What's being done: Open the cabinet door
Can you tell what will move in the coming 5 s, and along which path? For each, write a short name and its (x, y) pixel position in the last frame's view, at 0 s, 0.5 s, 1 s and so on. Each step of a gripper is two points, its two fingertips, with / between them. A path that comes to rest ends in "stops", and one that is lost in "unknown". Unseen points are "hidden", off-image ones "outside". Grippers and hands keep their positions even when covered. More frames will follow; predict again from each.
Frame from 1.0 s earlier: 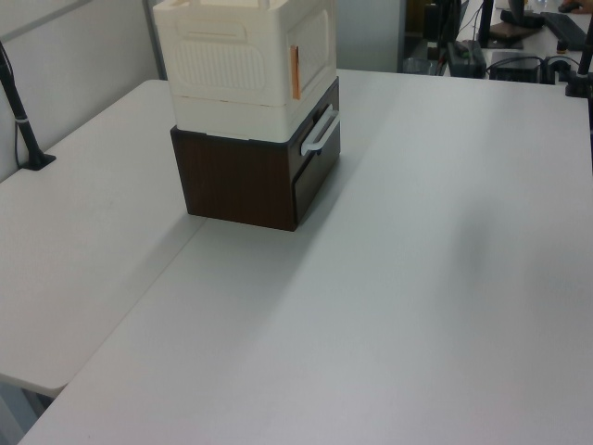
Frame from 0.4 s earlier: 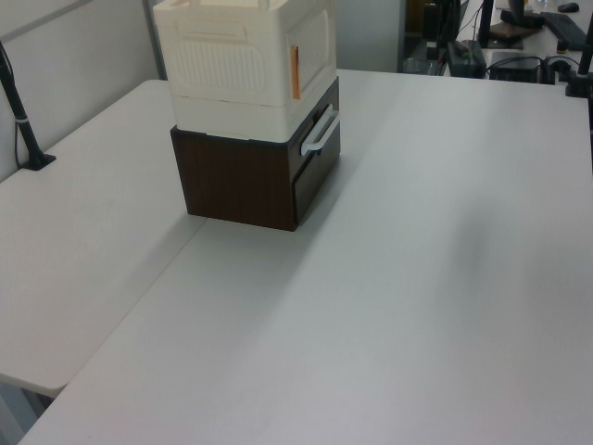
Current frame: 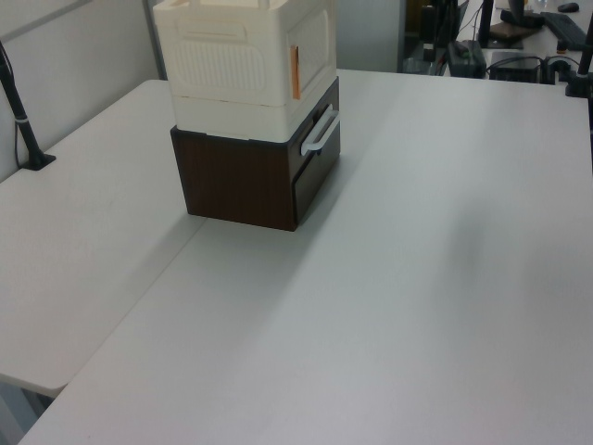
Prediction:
cream cabinet door with orange handle: (310, 50) (310, 50) (310, 50) (310, 50) (310, 50) (310, 50) (310, 50) (313, 51) (331, 51) (345, 50) (352, 49)
gripper: (443, 44)/(429, 61) (404, 53)/(390, 70) (351, 44)/(335, 60) (323, 36)/(307, 51) (306, 55)/(294, 69) (300, 62)/(294, 70) (298, 66)/(295, 70) (299, 67)/(297, 70) (351, 74)/(343, 86) (397, 35)/(385, 58) outside/(369, 4)

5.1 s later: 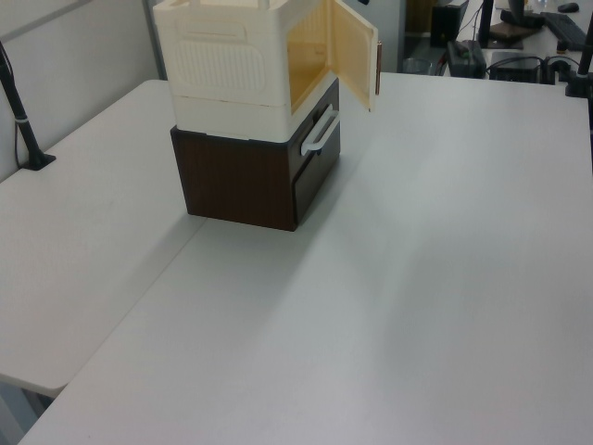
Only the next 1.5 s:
cream cabinet door with orange handle: (353, 49) (355, 49) (380, 36) (391, 30)
gripper: outside/(361, 2) (349, 31)/(341, 48) (391, 36)/(380, 52) (410, 50)/(400, 67)

